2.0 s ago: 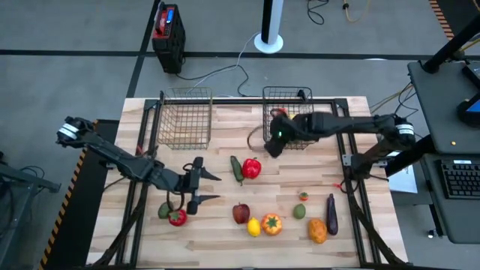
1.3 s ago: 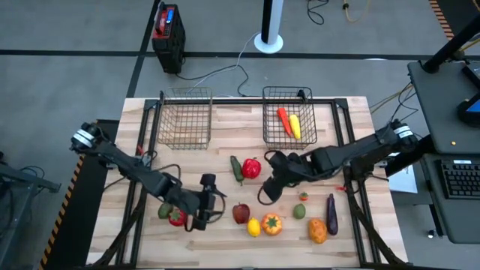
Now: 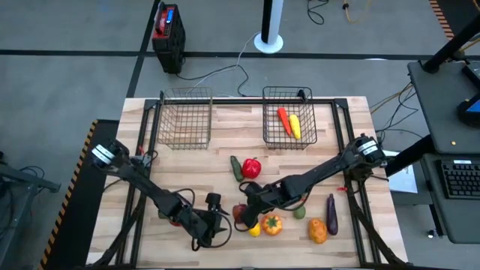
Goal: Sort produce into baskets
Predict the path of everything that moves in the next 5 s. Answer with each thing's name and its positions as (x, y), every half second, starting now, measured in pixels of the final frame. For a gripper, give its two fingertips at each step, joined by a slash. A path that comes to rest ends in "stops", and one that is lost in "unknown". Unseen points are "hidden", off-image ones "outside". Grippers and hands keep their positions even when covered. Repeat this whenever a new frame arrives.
dark red apple: (241, 214) (241, 213) (239, 211) (236, 206) (234, 204) (235, 202) (236, 200) (236, 200) (233, 200) (225, 203) (220, 208)
robot's left gripper: (229, 216)/(226, 229) (231, 218)/(229, 231) (231, 218)/(229, 231) (232, 215)/(230, 227) (229, 214)/(226, 226) (229, 210)/(228, 222) (230, 208)/(228, 220) (230, 208)/(228, 220) (227, 207)/(225, 219) (215, 198)/(214, 211) (199, 208)/(195, 223)
robot's right gripper: (241, 217)/(252, 206) (241, 217)/(251, 205) (239, 218)/(249, 206) (235, 216)/(244, 204) (238, 214)/(246, 201) (241, 208)/(244, 190) (238, 209)/(240, 191) (238, 208)/(240, 192) (237, 206)/(240, 192) (230, 208)/(232, 193) (220, 222)/(222, 205)

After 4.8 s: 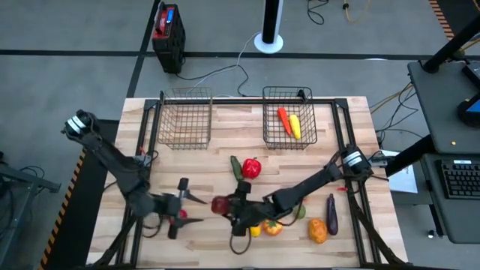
dark red apple: (221, 205) (220, 212) (220, 219) (220, 219) (220, 219) (218, 211) (215, 201) (209, 184) (197, 136) (192, 109) (193, 113)
robot's left gripper: (207, 205)/(204, 220) (198, 203)/(195, 219) (206, 208)/(202, 233) (215, 207)/(213, 233) (222, 208)/(219, 234) (224, 210)/(221, 230) (223, 207)/(221, 226) (210, 174)/(214, 192) (196, 123)/(205, 136) (188, 100)/(197, 109) (191, 106)/(200, 113)
robot's right gripper: (222, 215)/(224, 199) (219, 229)/(220, 211) (218, 228)/(220, 209) (218, 228)/(220, 209) (218, 228)/(219, 209) (218, 227)/(219, 208) (215, 222)/(219, 201) (223, 208)/(230, 187) (236, 175)/(245, 157) (236, 163)/(243, 146) (235, 163)/(243, 146)

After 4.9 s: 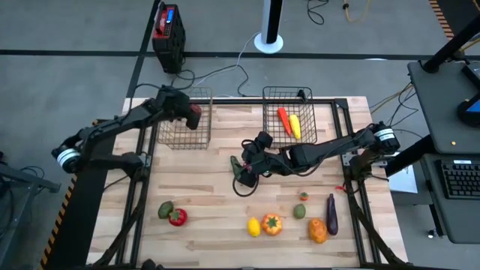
dark red apple: (193, 113) hidden hidden (188, 119) (194, 119) (197, 119) (196, 119) (194, 120) (191, 123) (189, 125) (188, 125)
robot's left gripper: (191, 107)/(200, 114) (186, 106)/(196, 113) (185, 112)/(193, 122) (188, 115)/(191, 126) (197, 114)/(200, 125) (198, 114)/(202, 125) (196, 114)/(201, 124) (194, 116)/(199, 126) (194, 116)/(200, 127) (193, 115)/(199, 127) (197, 110)/(204, 122)
robot's right gripper: (235, 163)/(243, 146) (237, 164)/(244, 147) (239, 165)/(245, 148) (240, 165)/(246, 148) (240, 165)/(246, 149) (240, 165)/(246, 149) (240, 165)/(246, 149) (240, 165)/(246, 149) (240, 165)/(246, 149) (240, 165)/(246, 149) (249, 174)/(253, 158)

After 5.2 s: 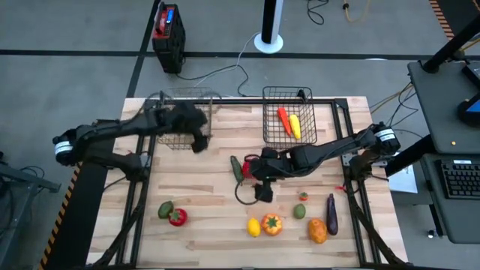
yellow lemon: (253, 227) (253, 227) (253, 227) (253, 227) (253, 227) (253, 227) (253, 227) hidden hidden hidden (220, 239)
robot's left gripper: (207, 121)/(212, 136) (211, 148)/(215, 165) (207, 163)/(211, 182) (208, 178)/(211, 197) (210, 187)/(213, 206) (210, 187)/(213, 206) (210, 187)/(213, 206) (210, 187)/(213, 206) (210, 187)/(213, 206) (211, 192)/(213, 211) (204, 208)/(204, 228)
robot's right gripper: (253, 188)/(255, 171) (258, 214)/(257, 196) (251, 236)/(249, 215) (254, 243)/(253, 223) (258, 242)/(256, 223) (256, 238)/(254, 220) (256, 239)/(253, 219) (256, 237)/(253, 218) (255, 237)/(252, 219) (241, 242)/(238, 224) (220, 251)/(215, 234)

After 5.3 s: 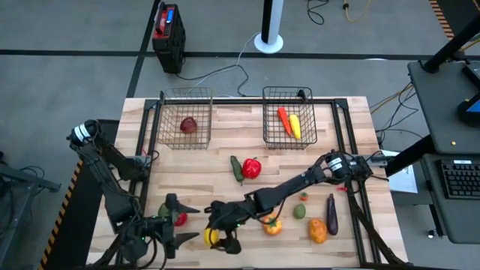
yellow lemon: (211, 236) (204, 226) (201, 217) (214, 203) (219, 197) (220, 197) (220, 198) (221, 199) (221, 200) (217, 193) (206, 161)
robot's left gripper: (200, 213)/(199, 233) (197, 217)/(195, 237) (195, 212)/(195, 231) (194, 205)/(196, 224) (203, 195)/(208, 213) (213, 191)/(217, 209) (221, 187)/(226, 205) (224, 194)/(226, 206) (223, 195)/(226, 205) (222, 195)/(225, 206) (213, 165)/(218, 175)
robot's right gripper: (211, 249)/(206, 232) (203, 239)/(200, 221) (198, 227)/(195, 210) (213, 214)/(210, 196) (217, 205)/(216, 191) (216, 205)/(215, 191) (217, 206)/(215, 192) (218, 209)/(215, 194) (218, 209)/(215, 192) (221, 205)/(219, 189) (232, 188)/(236, 171)

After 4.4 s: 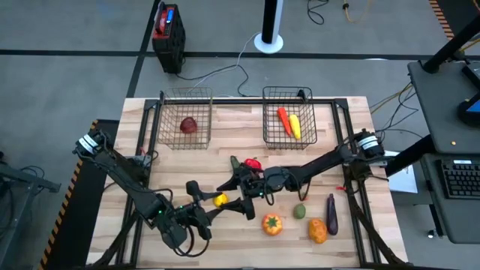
yellow lemon: (220, 200) (208, 168) (202, 149) hidden hidden hidden hidden (181, 140) stops
robot's left gripper: (223, 195)/(226, 205) (216, 176)/(220, 187) (189, 129)/(195, 136) (177, 113)/(184, 120) (179, 111)/(186, 120) (180, 113)/(189, 124) (201, 140)/(211, 154) (208, 180)/(213, 196) (207, 193)/(212, 209) (186, 209)/(189, 224) (185, 192)/(190, 208)
robot's right gripper: (219, 206)/(216, 190) (231, 189)/(235, 173) (232, 188)/(237, 172) (232, 189)/(237, 173) (233, 190)/(237, 174) (233, 192)/(238, 175) (236, 193)/(240, 176) (236, 192)/(241, 175) (237, 192)/(242, 176) (243, 199)/(249, 185) (269, 197)/(280, 183)

